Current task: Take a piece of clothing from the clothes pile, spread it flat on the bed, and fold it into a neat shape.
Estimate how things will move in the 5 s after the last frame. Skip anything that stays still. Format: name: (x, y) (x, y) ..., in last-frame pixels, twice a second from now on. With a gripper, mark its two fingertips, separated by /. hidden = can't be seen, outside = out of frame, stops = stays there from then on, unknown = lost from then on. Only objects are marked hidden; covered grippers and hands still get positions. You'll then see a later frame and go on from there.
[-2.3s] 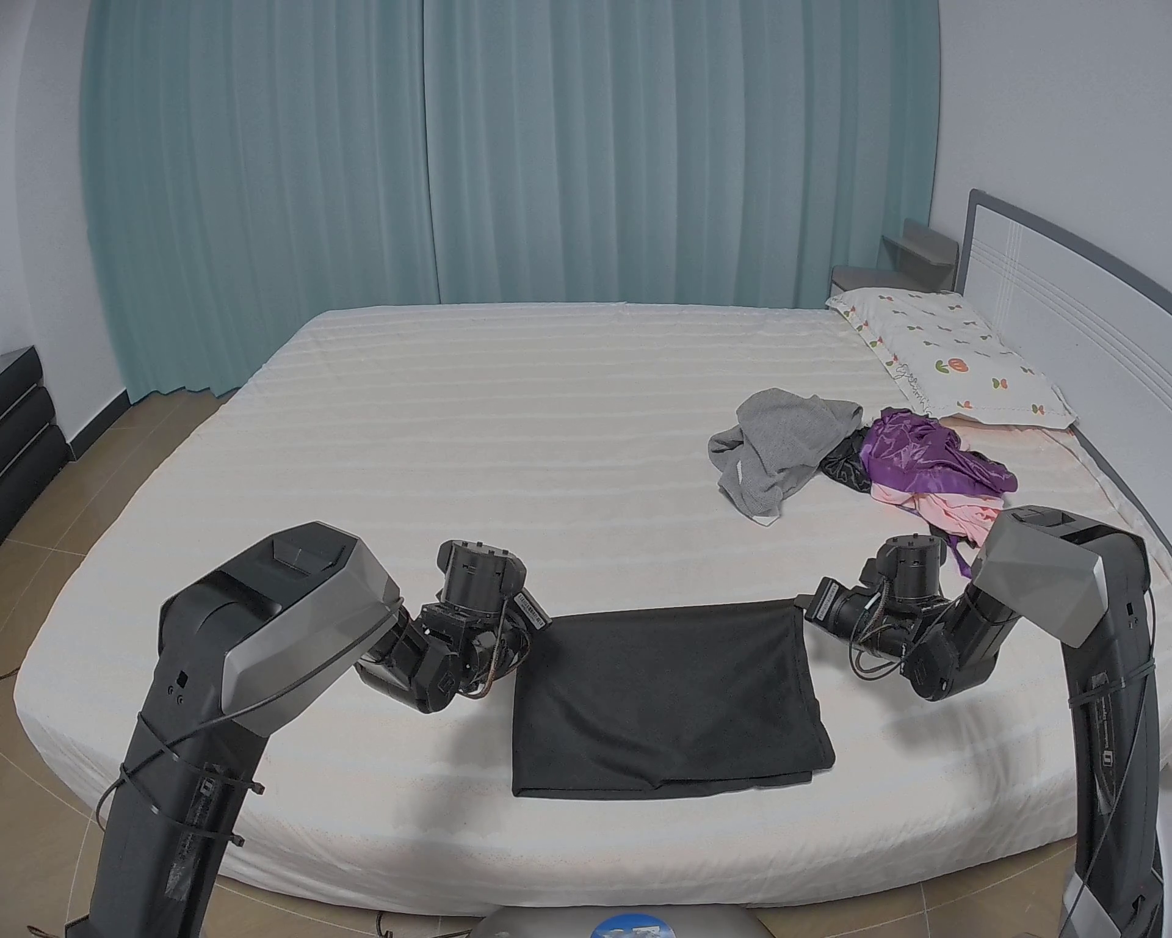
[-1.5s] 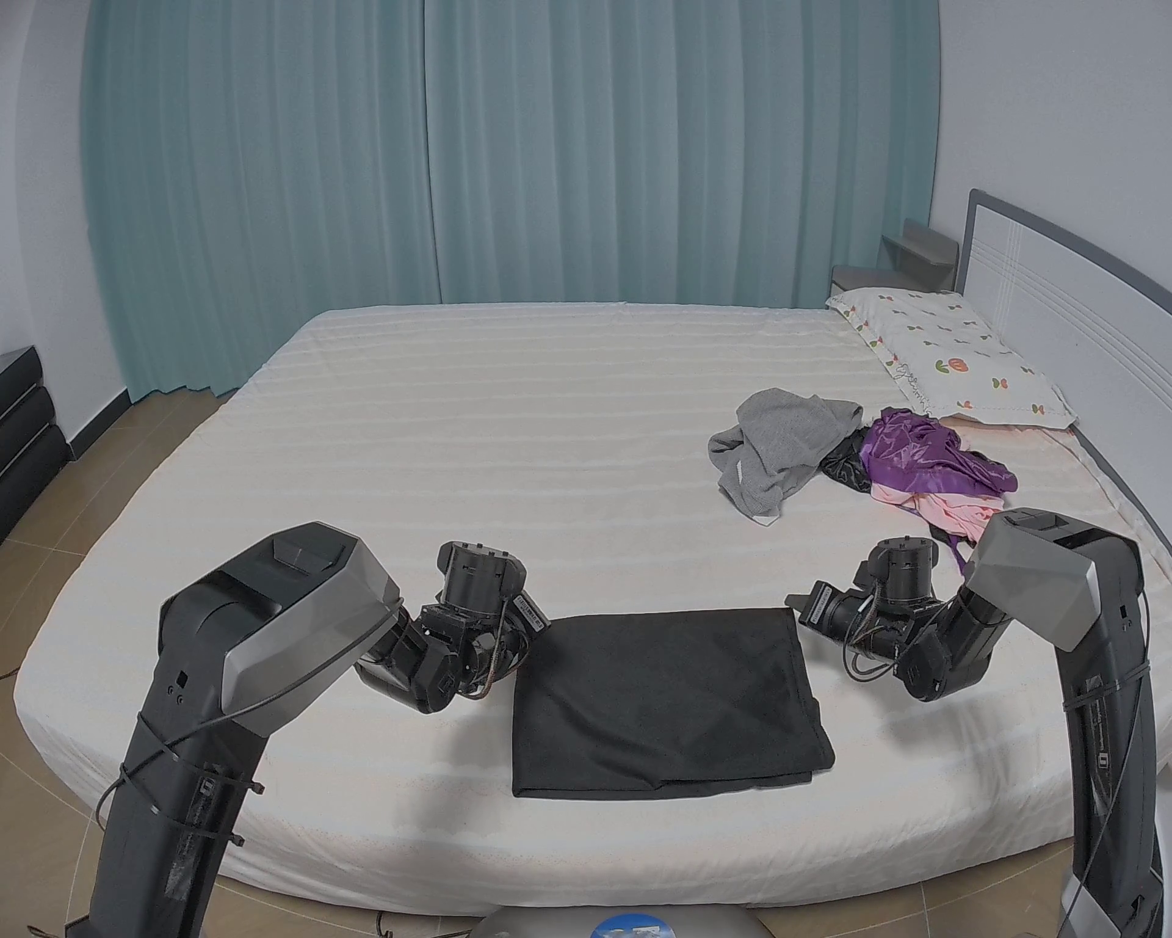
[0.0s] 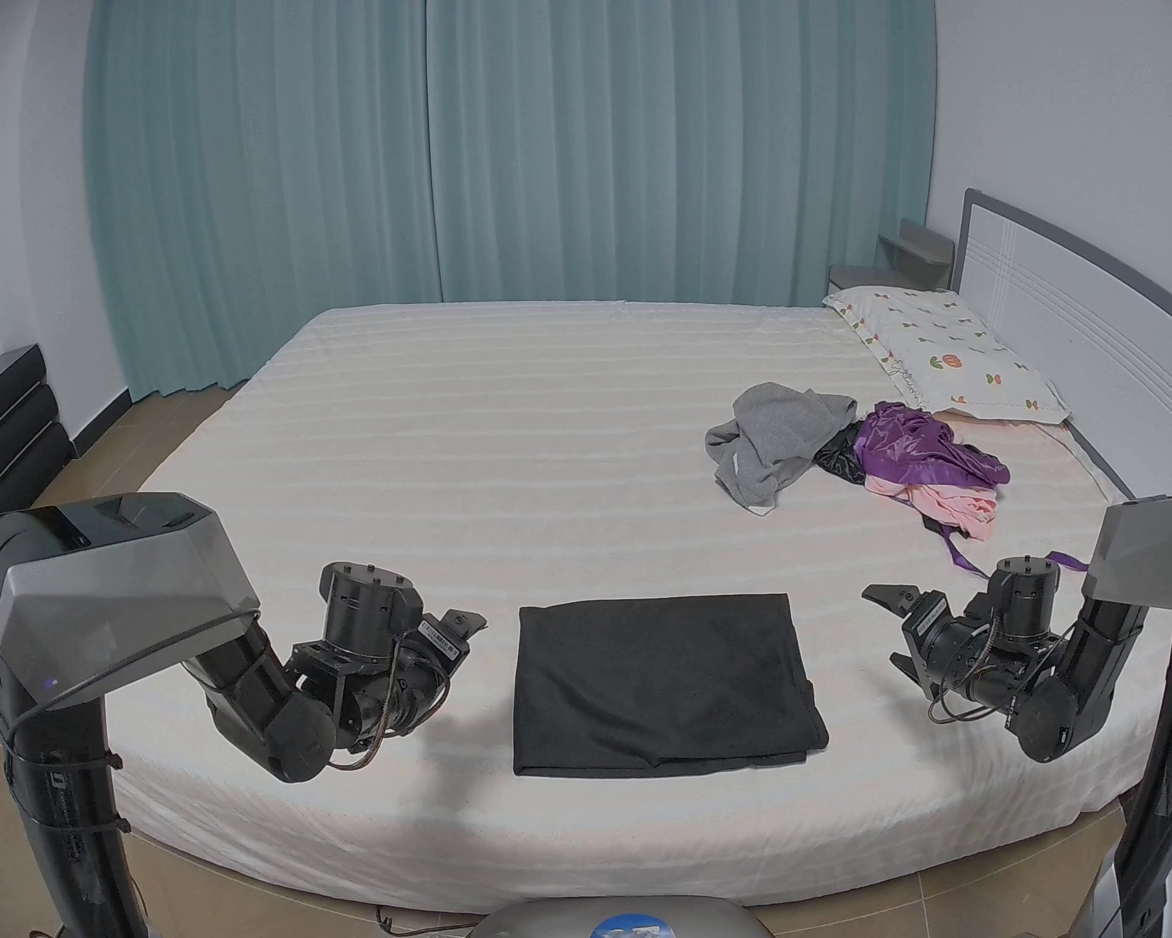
black folded garment: (663, 687) (656, 679) (623, 680) (592, 684) stops
robot's left gripper: (428, 690)/(476, 623) (423, 701)/(469, 634) (436, 700)/(483, 634) (433, 683)/(498, 642) (434, 677)/(497, 639) (435, 678)/(497, 641) (464, 665)/(468, 663) (461, 663)/(464, 661) (456, 660)/(460, 657) (453, 658)/(456, 655) (445, 656)/(448, 653)
robot's right gripper: (867, 595)/(893, 657) (865, 613)/(889, 675) (857, 628)/(883, 689) (854, 628)/(880, 687) (851, 632)/(877, 690) (850, 632)/(876, 691) (849, 634)/(875, 693) stops

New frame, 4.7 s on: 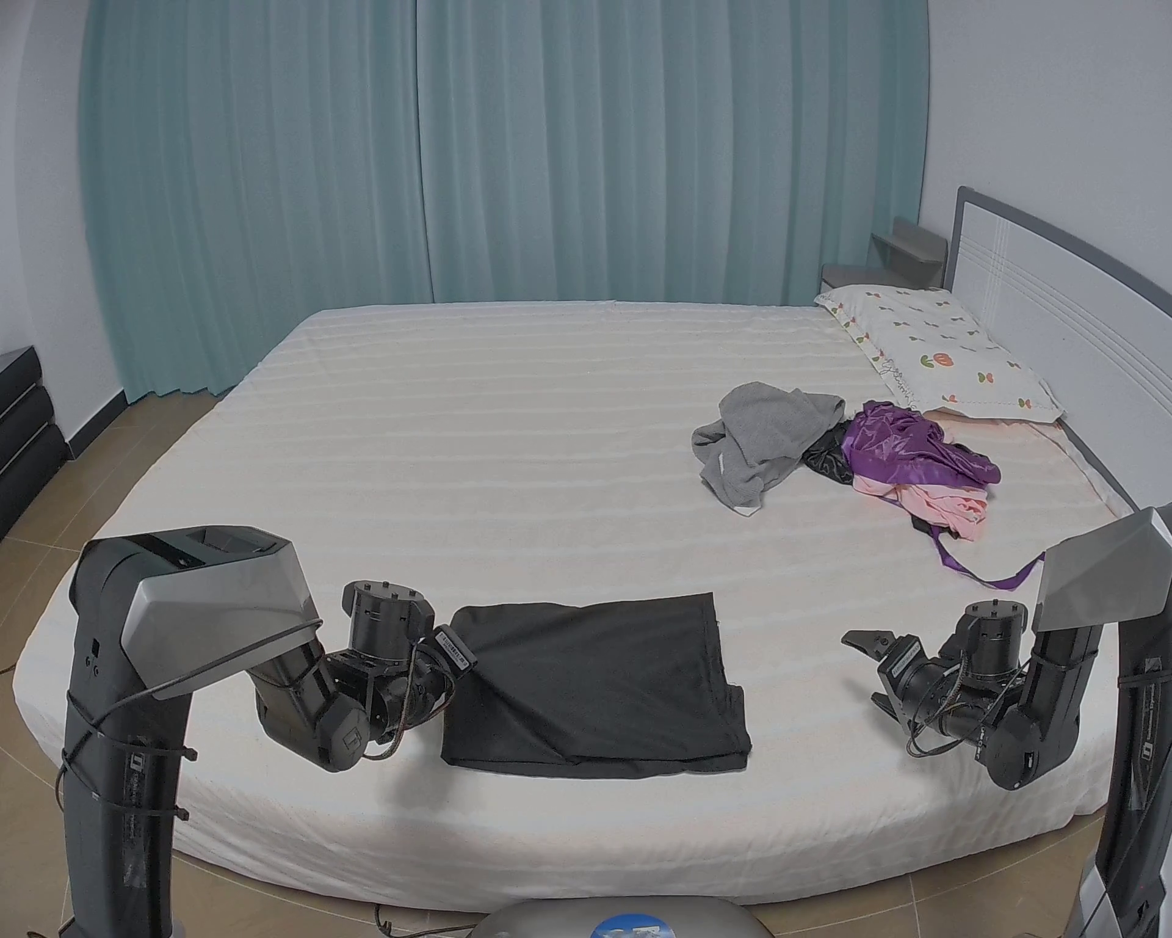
robot's left gripper: (450, 658)/(453, 656) (443, 655)/(446, 652) (435, 651)/(438, 648) (431, 650)/(434, 646) (434, 653)/(437, 650) (411, 678)/(461, 627) (408, 676)/(459, 624) (387, 672)/(438, 617) (339, 602)/(399, 539) (198, 549)/(264, 482) (48, 556)/(109, 507)
robot's right gripper: (846, 640)/(875, 696) (844, 641)/(873, 697) (845, 641)/(873, 697) (845, 641)/(873, 697) (845, 641)/(873, 697) (845, 640)/(873, 697) (845, 641)/(873, 697) (833, 643)/(866, 696) (853, 621)/(898, 666) (954, 582)/(1005, 613) (1043, 636)/(1097, 637)

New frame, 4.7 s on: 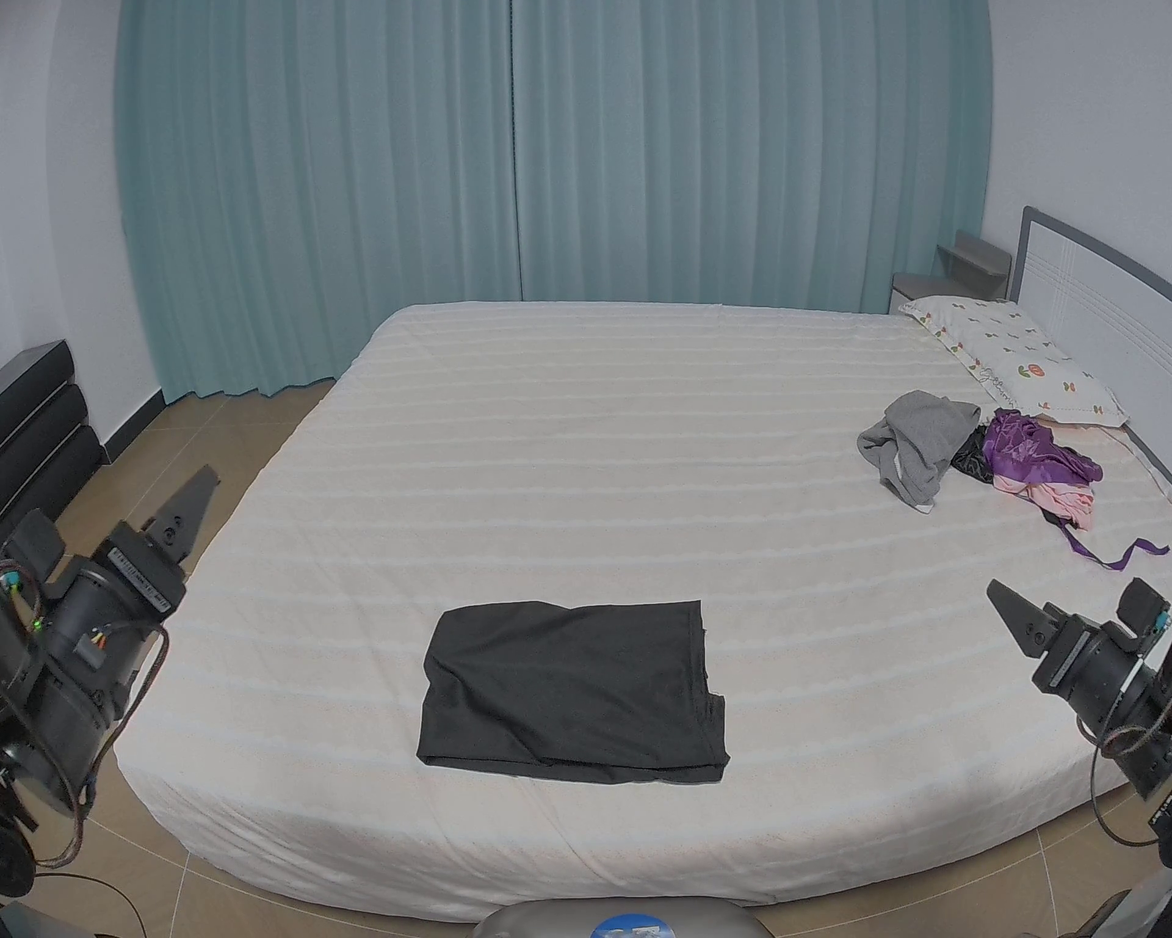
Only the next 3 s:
robot's left gripper: (141, 543)/(207, 479) outside/(49, 551) outside outside outside/(23, 715) (84, 780)/(168, 839) (86, 785)/(169, 853)
robot's right gripper: (993, 589)/(1046, 612) (1066, 674)/(1123, 653) (1098, 751)/(1161, 696) (1158, 748)/outside (1140, 749)/outside (1126, 763)/outside (1114, 775)/outside

